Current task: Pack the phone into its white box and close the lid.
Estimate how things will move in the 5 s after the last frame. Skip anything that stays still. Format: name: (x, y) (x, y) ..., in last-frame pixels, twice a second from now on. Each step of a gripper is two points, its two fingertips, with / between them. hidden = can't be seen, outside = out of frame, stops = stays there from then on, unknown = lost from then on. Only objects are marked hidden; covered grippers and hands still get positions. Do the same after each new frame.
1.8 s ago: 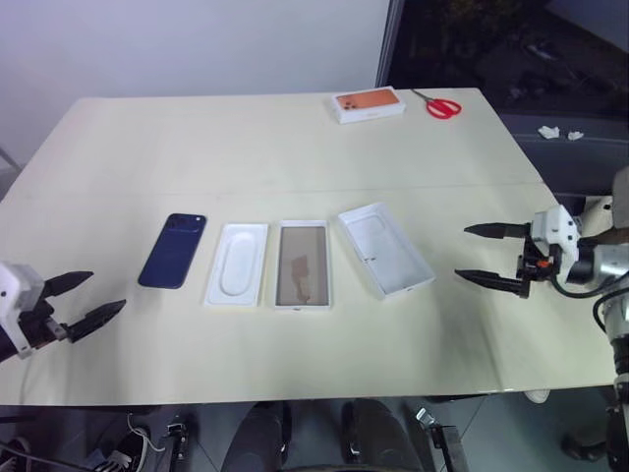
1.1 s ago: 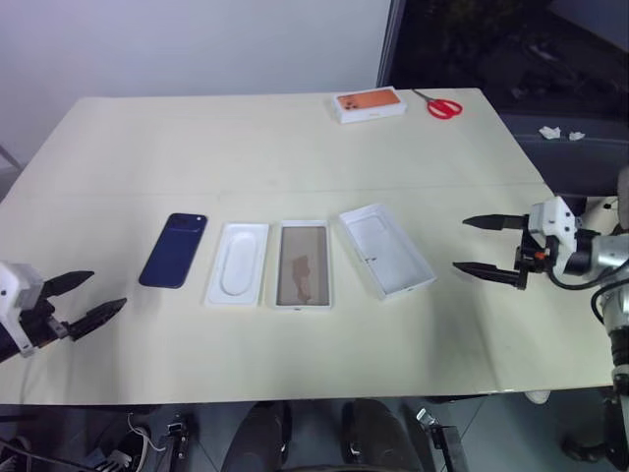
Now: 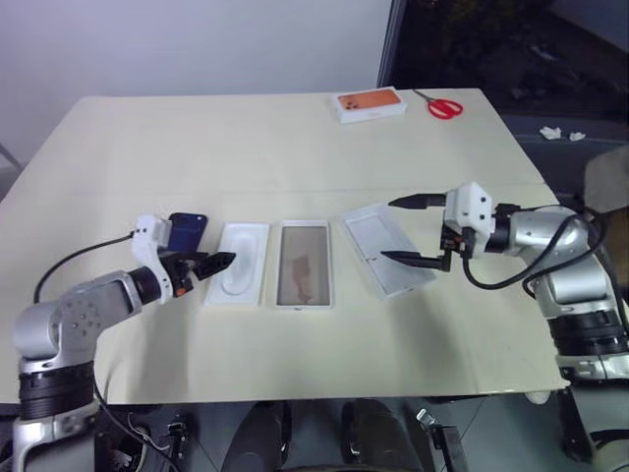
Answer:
white insert tray: (238, 264) (241, 264) (244, 265) (249, 265) (249, 267) (254, 244) (290, 253) (305, 263) stops
left gripper: (236, 255)/(232, 259) (239, 254)/(234, 260) (242, 253)/(236, 261) (238, 260)/(234, 266) (235, 263)/(232, 267) (238, 240)/(235, 244) (274, 247)/(271, 252) (285, 244)/(279, 253) (220, 233)/(234, 238) (217, 236)/(231, 242) (212, 237)/(228, 244)
right gripper: (387, 204)/(379, 253) (384, 205)/(376, 254) (380, 206)/(374, 256) (379, 205)/(371, 255) (377, 207)/(370, 257) (375, 218)/(371, 266) (374, 214)/(368, 263) (374, 212)/(366, 261) (306, 247)/(302, 265) (296, 261)/(294, 270) (292, 258)/(292, 261)

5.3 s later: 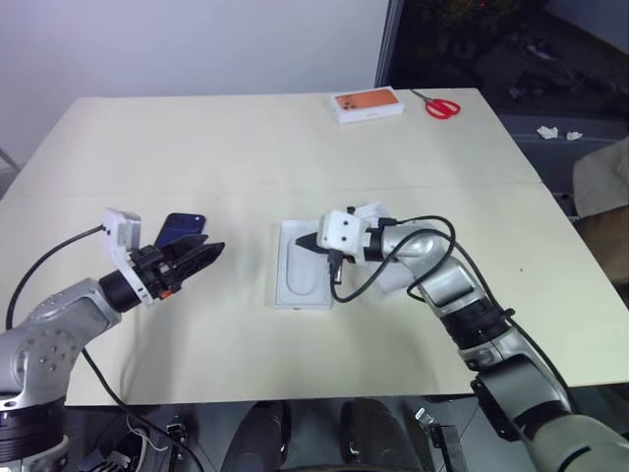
dark blue phone: (173, 251) (173, 251) (178, 252) (185, 255) (200, 257) (206, 257) (210, 255) (210, 251) (204, 251) (201, 254) (206, 246)
left gripper: (208, 236)/(225, 244) (170, 238)/(186, 242) (163, 245)/(169, 251) (171, 251)/(165, 260) (187, 257)/(180, 265) (193, 256)/(186, 265) (199, 256)/(192, 265) (217, 255)/(209, 264) (220, 255)/(213, 265) (212, 259)/(206, 268) (210, 258)/(206, 264)
right gripper: (295, 240)/(296, 243) (260, 233)/(261, 236) (240, 247)/(241, 250) (225, 261)/(225, 265) (220, 263)/(220, 266) (226, 261)/(226, 265) stops

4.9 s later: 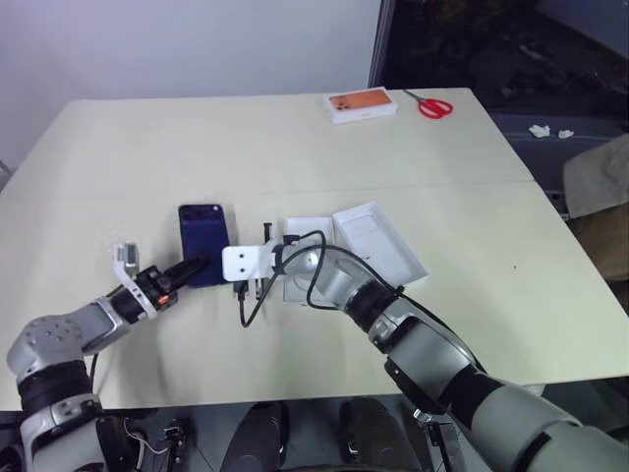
dark blue phone: (205, 246) (209, 246) (216, 247) (251, 247) (286, 248) (300, 251) (311, 252) (317, 254) (267, 236) (248, 237) (250, 236)
left gripper: (209, 259)/(205, 265) (210, 257)/(206, 263) (217, 257)/(213, 263) (250, 258)/(246, 264) (283, 259)/(279, 265) (298, 261)/(294, 267) (309, 262)/(305, 268) (314, 265)/(311, 270) (267, 248)/(263, 254) (249, 248)/(245, 254) (251, 249)/(248, 254)
right gripper: (229, 260)/(229, 264) (231, 259)/(231, 263) (247, 252)/(246, 259) (300, 236)/(296, 262) (353, 221)/(347, 265) (355, 218)/(348, 261) (356, 215)/(347, 258) (361, 223)/(355, 267) (335, 272)/(333, 318) (316, 278)/(314, 322) (314, 286)/(313, 311)

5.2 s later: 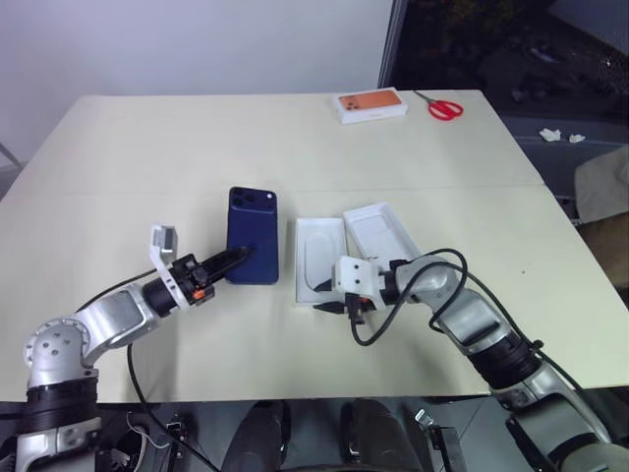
dark blue phone: (252, 236) (254, 235) (254, 235) (252, 236) (253, 239) (263, 247) (277, 255) (282, 259) stops
white insert tray: (321, 261) (321, 261) (315, 260) (298, 261) (286, 262) stops
white box base: (321, 262) (321, 262) (315, 261) (297, 262) (285, 264) stops
left gripper: (253, 249)/(249, 255) (254, 248)/(250, 254) (253, 248)/(249, 254) (252, 248)/(248, 254) (252, 251)/(248, 257) (260, 259)/(256, 265) (271, 261)/(266, 268) (267, 251)/(260, 262) (254, 242)/(247, 256) (234, 241)/(239, 256) (214, 240)/(231, 256)
right gripper: (313, 289)/(313, 307) (313, 290)/(313, 306) (309, 291)/(308, 303) (290, 288)/(288, 311) (294, 276)/(291, 307) (325, 259)/(321, 290) (333, 254)/(327, 284) (337, 250)/(330, 279) (339, 246)/(333, 273) (341, 238)/(332, 262) (343, 230)/(331, 251)

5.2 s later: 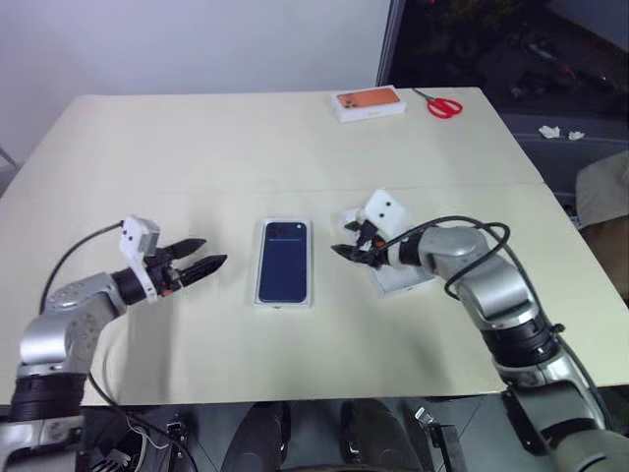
dark blue phone: (285, 262) (303, 262) (325, 263) (348, 264) (344, 264) (340, 264) stops
white insert tray: (285, 262) (303, 262) (326, 263) (349, 264) (345, 264) (341, 264) stops
white box base: (285, 264) (303, 264) (326, 265) (349, 265) (345, 265) (341, 265) stops
white box lid with blue phone picture: (387, 251) (396, 250) (406, 249) (417, 249) (415, 247) (413, 244) (409, 243) (402, 235) (354, 198) (307, 197) (300, 233)
left gripper: (206, 240)/(228, 256) (249, 252)/(258, 258) (284, 255)/(289, 260) (319, 259)/(320, 262) (295, 246)/(305, 256) (265, 229)/(285, 248) (254, 224)/(275, 251) (249, 219)/(271, 249) (237, 205)/(260, 231) (228, 202)/(252, 226) (230, 203)/(255, 226)
right gripper: (344, 226)/(330, 247) (339, 245)/(336, 253) (357, 252)/(355, 258) (374, 259)/(374, 263) (379, 263)/(375, 268) (385, 269)/(376, 274) (388, 257)/(382, 262) (387, 245)/(384, 248) (348, 197)/(350, 202) (303, 191)/(307, 196) (292, 221)/(296, 225)

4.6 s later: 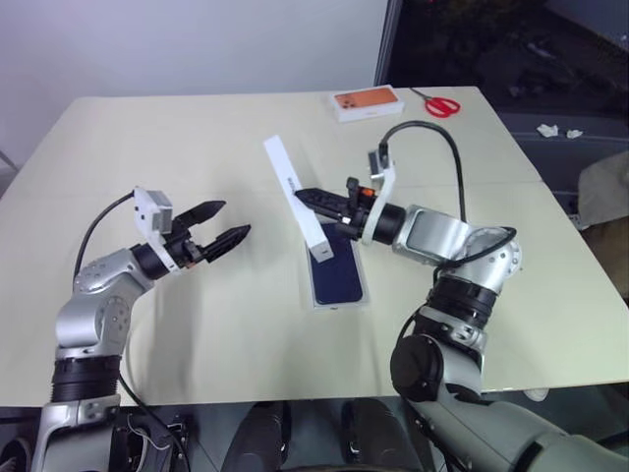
white box lid with blue phone picture: (299, 200) (300, 242) (272, 239) (281, 248) (292, 251) (302, 251) (308, 255) (310, 256) (318, 256) (337, 257) (340, 260)
left gripper: (226, 203)/(251, 226) (231, 204)/(255, 226) (234, 206)/(258, 228) (247, 222)/(258, 232) (277, 248)/(280, 251) (279, 244)/(282, 247) (258, 245)/(261, 248) (276, 254)/(278, 258) (288, 248)/(290, 252) (304, 258)/(306, 262) (308, 261)/(310, 265)
right gripper: (294, 193)/(298, 198) (292, 228)/(296, 232) (266, 220)/(270, 225) (277, 234)/(282, 240) (291, 236)/(297, 244) (317, 224)/(319, 230) (337, 223)/(337, 226) (342, 235)/(341, 239) (350, 242)/(349, 245) (363, 243)/(362, 246) (367, 253)/(366, 256)

